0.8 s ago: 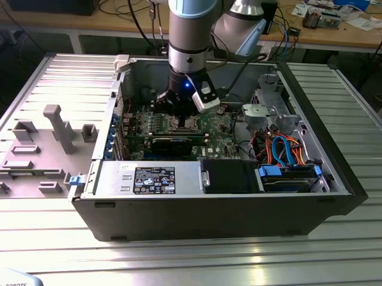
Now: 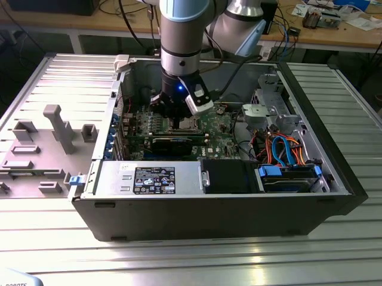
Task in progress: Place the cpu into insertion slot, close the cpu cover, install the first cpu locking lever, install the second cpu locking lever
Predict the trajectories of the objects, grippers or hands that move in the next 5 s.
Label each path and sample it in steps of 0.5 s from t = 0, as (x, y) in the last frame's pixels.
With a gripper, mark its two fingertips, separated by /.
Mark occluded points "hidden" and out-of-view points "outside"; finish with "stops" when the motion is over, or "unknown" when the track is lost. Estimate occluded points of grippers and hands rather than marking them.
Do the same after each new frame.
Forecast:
gripper: (176, 127)/(176, 127) (175, 128)/(175, 128) (174, 127)/(173, 127) (173, 129)/(172, 129) (172, 129)/(172, 129) (171, 130)/(171, 130) stops

